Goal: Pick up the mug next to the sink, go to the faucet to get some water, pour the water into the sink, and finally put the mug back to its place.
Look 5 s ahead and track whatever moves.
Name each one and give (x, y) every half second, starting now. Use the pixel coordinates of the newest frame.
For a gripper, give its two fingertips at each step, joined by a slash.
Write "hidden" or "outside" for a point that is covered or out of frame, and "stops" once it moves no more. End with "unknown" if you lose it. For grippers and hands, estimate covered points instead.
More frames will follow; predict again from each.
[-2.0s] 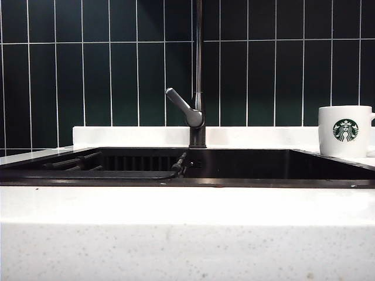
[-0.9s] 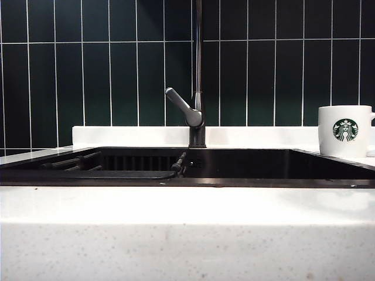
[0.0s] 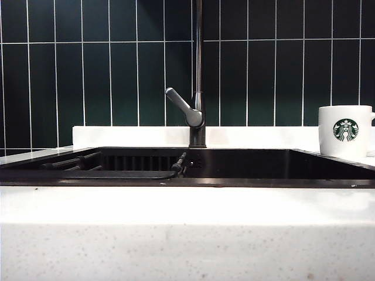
robot's left gripper: outside outside/(11, 1) (21, 46)/(34, 41) (69, 58)/(79, 54) (81, 76)/(91, 73) (87, 66)/(99, 63) (101, 81)/(112, 77) (103, 88)/(114, 84) (105, 90)/(115, 86) stops

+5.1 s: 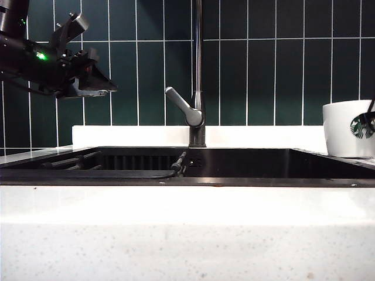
white Starbucks mug: (352, 129) (330, 74) (244, 31) (216, 42) (208, 18) (189, 19) (192, 24) (195, 29) (197, 32) (200, 34) (206, 39)
robot's left gripper: (105, 92)/(115, 88) (108, 97)/(118, 93) (122, 96)/(131, 91) (150, 94)/(158, 90) (158, 97)/(166, 93) (161, 92)/(169, 89) (169, 85)/(176, 81) (174, 94)/(180, 89) (169, 98)/(176, 95) (169, 98)/(176, 95) (163, 97)/(172, 95)
robot's right gripper: outside (363, 77)/(366, 76) (264, 42)/(267, 42) (241, 60)/(243, 61) (230, 37)/(232, 37) (214, 40)/(216, 41) (216, 42)/(218, 43) (219, 46)/(221, 46) (220, 47)/(222, 47) (224, 49)/(226, 49) (223, 49)/(226, 50)

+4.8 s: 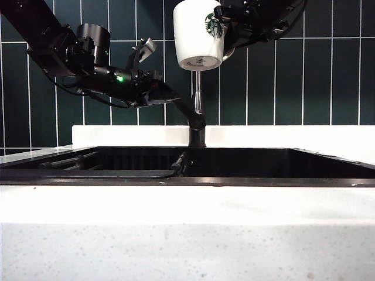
white Starbucks mug: (199, 35) (216, 44) (233, 51) (253, 72) (268, 90) (267, 98) (285, 106) (289, 104) (281, 101) (246, 102) (266, 102)
robot's left gripper: (168, 99)/(176, 96) (161, 86)/(169, 82) (139, 20)/(147, 13) (96, 17)/(104, 10) (56, 29)/(64, 22) (46, 24)/(54, 17) (27, 39)/(37, 32) (31, 39)/(31, 39) (19, 27)/(20, 26) outside outside
robot's right gripper: (223, 49)/(226, 49) (227, 51)/(229, 51) (259, 52)/(261, 51) (272, 63)/(274, 62) (285, 84)/(287, 83) (278, 82)/(279, 80) (282, 83)/(282, 81) (277, 81)/(276, 79) (271, 77)/(271, 75) (268, 89)/(270, 87) (304, 92)/(307, 91)

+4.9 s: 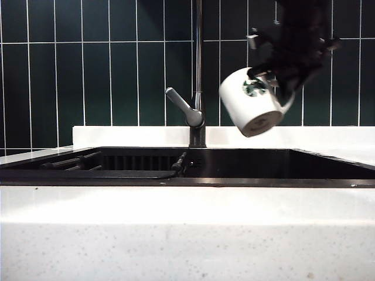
white Starbucks mug: (253, 102) (302, 103) (344, 105) (349, 111) (348, 124) (351, 128) (355, 132) (357, 132) stops
robot's right gripper: (289, 99)/(291, 98) (363, 97)/(366, 97) outside outside outside outside outside outside outside outside outside

